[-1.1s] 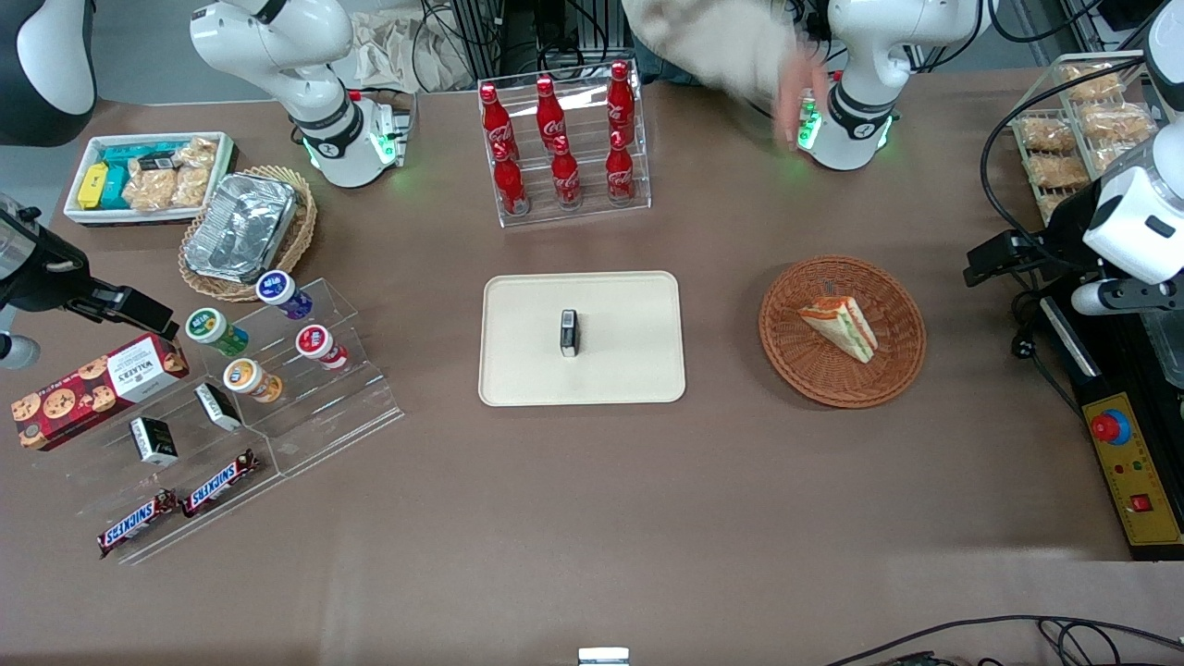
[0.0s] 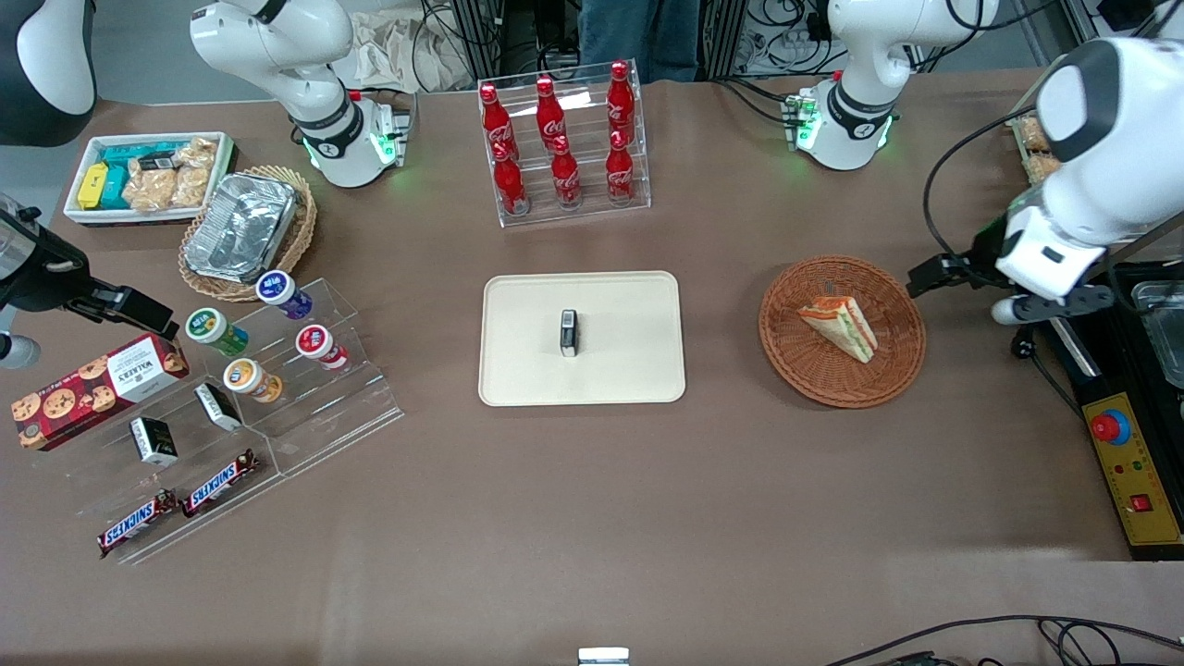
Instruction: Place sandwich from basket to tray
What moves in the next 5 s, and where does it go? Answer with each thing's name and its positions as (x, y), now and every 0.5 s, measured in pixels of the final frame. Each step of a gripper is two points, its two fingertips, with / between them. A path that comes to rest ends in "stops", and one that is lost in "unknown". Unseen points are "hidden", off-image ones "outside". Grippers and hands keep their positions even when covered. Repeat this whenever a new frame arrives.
wrapped triangular sandwich: (840, 327) (840, 327) (840, 327) (840, 327) (840, 327) (840, 327) (853, 322) (898, 303) (910, 291) (878, 288) (823, 308)
gripper: (913, 291)/(969, 282) (868, 307)/(913, 287) (851, 322)/(890, 295) (844, 333)/(877, 302) (833, 340)/(863, 308) (838, 334)/(850, 320) (851, 324)/(859, 316) (897, 298)/(904, 292) (922, 287)/(931, 282) (884, 280)/(894, 276) (819, 290)/(829, 288)

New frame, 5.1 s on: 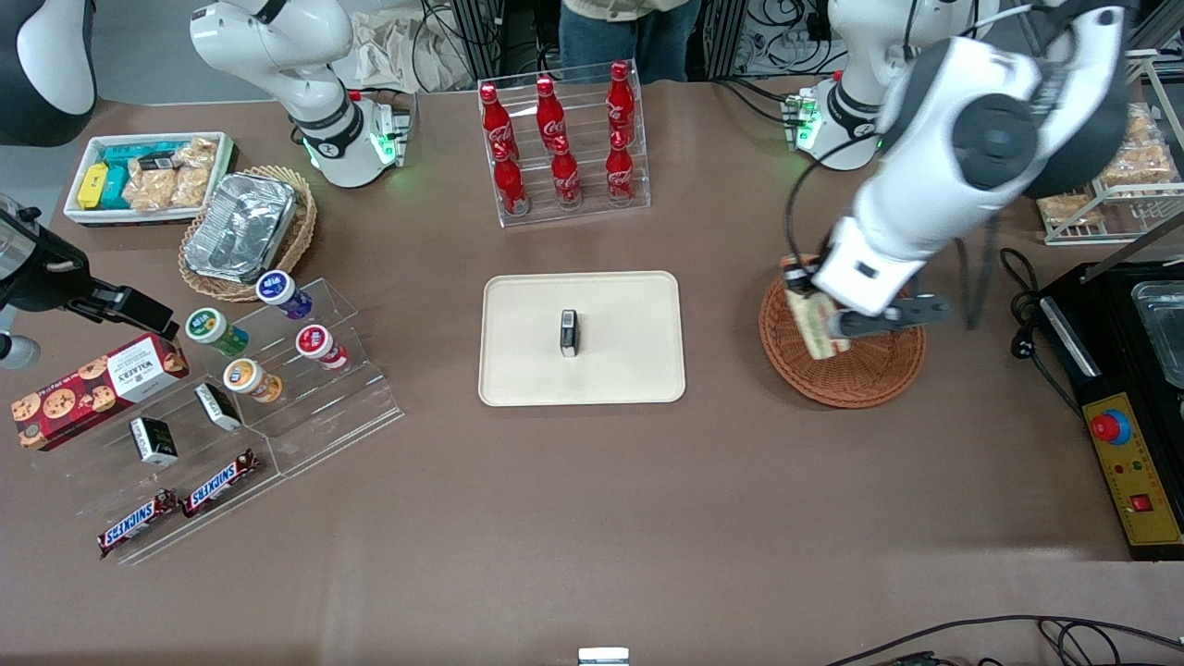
wrapped triangular sandwich: (814, 313) (739, 327) (679, 332) (653, 338) (640, 344) stops
gripper: (806, 293)/(816, 291) (725, 303)/(734, 303) (664, 310)/(673, 310) (640, 326)/(648, 327) (635, 332)/(644, 333) (622, 336)/(666, 338) (660, 330)/(715, 331) (760, 301)/(821, 295) (844, 308)/(909, 295) (902, 307)/(972, 298) (913, 296)/(984, 288)

